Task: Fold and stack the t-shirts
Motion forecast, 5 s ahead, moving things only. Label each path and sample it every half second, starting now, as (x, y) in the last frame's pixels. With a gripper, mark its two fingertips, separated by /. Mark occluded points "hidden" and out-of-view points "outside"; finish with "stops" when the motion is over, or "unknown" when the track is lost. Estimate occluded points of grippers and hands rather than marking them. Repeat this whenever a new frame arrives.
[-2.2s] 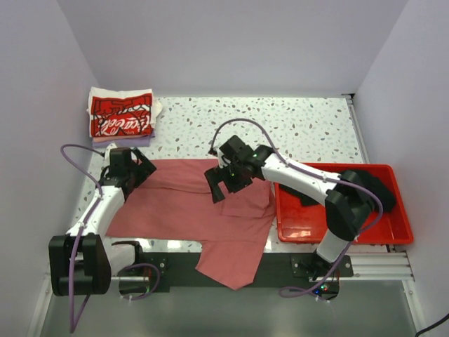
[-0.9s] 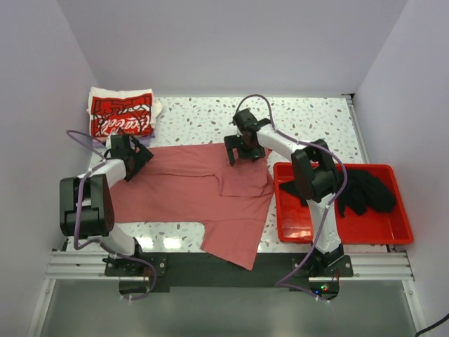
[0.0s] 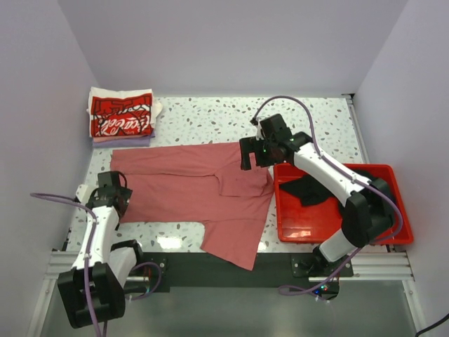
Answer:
pink t-shirt: (197, 194) (197, 194) (197, 194) (197, 194) (197, 194) (197, 194) (197, 194) (196, 191) (194, 181) (193, 176) (193, 173)
robot's left gripper: (115, 222)/(124, 199) (110, 227)/(116, 204) (105, 228)/(110, 210) (107, 214)/(107, 213) (106, 212)/(106, 212) (107, 211)/(107, 211) (108, 210)/(108, 210) (108, 207)/(108, 207) (107, 198)/(107, 198) (109, 191)/(109, 191) (108, 181)/(108, 181)
robot's right gripper: (242, 167)/(264, 163) (243, 168)/(264, 163) (243, 169)/(265, 163) (245, 174)/(266, 168) (224, 232)/(237, 210) (230, 270)/(238, 247) (233, 261)/(235, 257) (240, 235)/(240, 235) (242, 195)/(242, 195) (245, 169)/(245, 169) (246, 158)/(247, 158)

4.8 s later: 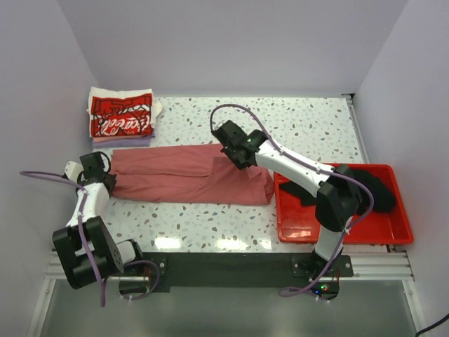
pink t-shirt: (193, 173) (193, 172) (192, 171) (192, 171) (192, 171) (194, 171) (200, 171) (207, 174) (208, 179) stops
robot's left gripper: (109, 185)/(109, 185) (109, 181)/(109, 181) (106, 184)/(107, 181) (96, 186)/(105, 163) (130, 169)/(145, 152) (142, 178)/(159, 164) (161, 196)/(179, 182) (199, 209)/(219, 198) (223, 209)/(246, 203) (200, 211)/(223, 206) (193, 227)/(217, 226)
robot's right gripper: (246, 160)/(246, 160) (246, 155)/(246, 155) (243, 149)/(246, 147) (239, 147)/(257, 132) (227, 179)/(248, 174) (226, 174)/(247, 173) (228, 146)/(248, 146) (218, 129)/(236, 129) (210, 128)/(227, 127) (213, 140)/(232, 134) (213, 181)/(233, 174)

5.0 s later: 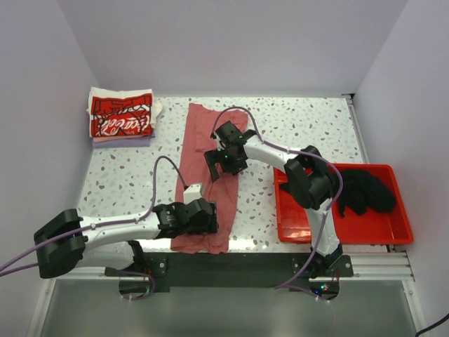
robot's left gripper: (194, 227)/(217, 226) (202, 220)/(226, 221) (202, 210)/(225, 210) (177, 236)/(196, 232) (187, 238)/(192, 237) (190, 238)/(190, 238) (192, 238)/(192, 238) (191, 243)/(191, 243) (191, 248)/(191, 248) stops
robot's right gripper: (214, 180)/(233, 173) (212, 162)/(232, 158) (214, 149)/(235, 143) (234, 178)/(254, 175) (230, 203)/(249, 199) (237, 225)/(250, 221) (235, 231)/(242, 228) (241, 243)/(242, 243) (239, 253)/(250, 247) (224, 244)/(234, 236) (226, 258)/(236, 250)

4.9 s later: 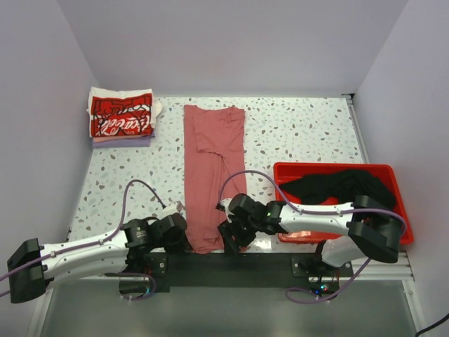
pink t-shirt: (215, 179) (215, 180) (215, 180) (215, 180) (215, 180) (215, 167) (215, 157) (215, 154) stops
robot's left gripper: (190, 249)/(190, 249) (189, 249)/(189, 249) (189, 249)/(189, 249) (189, 250)/(189, 250) (189, 247)/(189, 247) (196, 208)/(196, 208) (192, 172)/(192, 172) (190, 163)/(190, 163) (190, 159)/(190, 159) (180, 160)/(200, 155) (187, 168)/(206, 162)
robot's right gripper: (225, 255)/(235, 247) (224, 263)/(235, 254) (225, 251)/(238, 241) (237, 256)/(248, 249) (241, 250)/(242, 250) (239, 204)/(239, 204) (240, 176)/(240, 176) (238, 168)/(239, 168) (238, 165)/(238, 165) (231, 161)/(244, 160) (220, 166)/(239, 164)

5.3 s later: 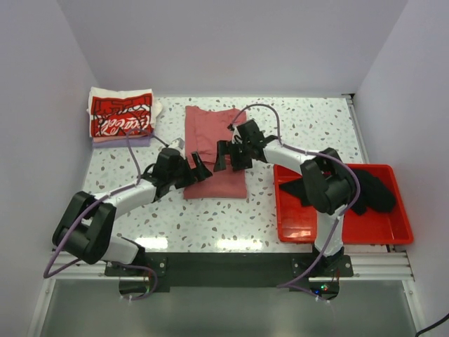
robot's left gripper: (193, 180)/(211, 174) (192, 184)/(210, 179) (191, 184)/(209, 178) (189, 184)/(208, 179) (189, 184)/(208, 179) (189, 184)/(208, 179) (186, 180)/(205, 174) (171, 198)/(190, 191) (178, 196)/(184, 194) (183, 194)/(183, 194) (182, 195)/(182, 195)
robot's right gripper: (215, 170)/(233, 169) (213, 156)/(232, 155) (213, 142)/(233, 137) (219, 160)/(238, 153) (212, 164)/(230, 158) (214, 151)/(234, 146) (223, 148)/(244, 143) (229, 188)/(249, 184) (229, 195)/(248, 193) (236, 197)/(246, 196) (238, 196)/(238, 196)

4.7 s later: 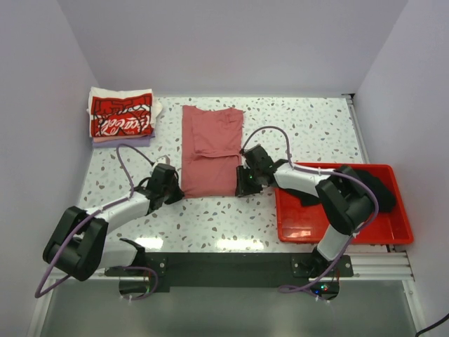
pink t-shirt: (212, 152) (214, 164) (216, 179) (211, 191) (208, 198) (210, 198) (210, 197) (212, 196) (215, 194) stops
robot's left gripper: (183, 194)/(183, 194) (179, 203)/(179, 203) (171, 201)/(171, 201) (158, 193)/(158, 193) (161, 185)/(161, 185) (173, 172)/(173, 172) (181, 166)/(181, 166) (186, 160)/(186, 160) (192, 158)/(192, 158) (190, 159)/(196, 157) (185, 154)/(205, 146)
robot's right gripper: (236, 195)/(242, 194) (239, 208)/(239, 208) (236, 227)/(236, 227) (229, 240)/(229, 240) (226, 244)/(226, 244) (234, 224)/(235, 224) (238, 210)/(239, 210) (241, 196)/(241, 196) (245, 188)/(246, 188) (246, 184)/(255, 185) (226, 182)/(244, 182)

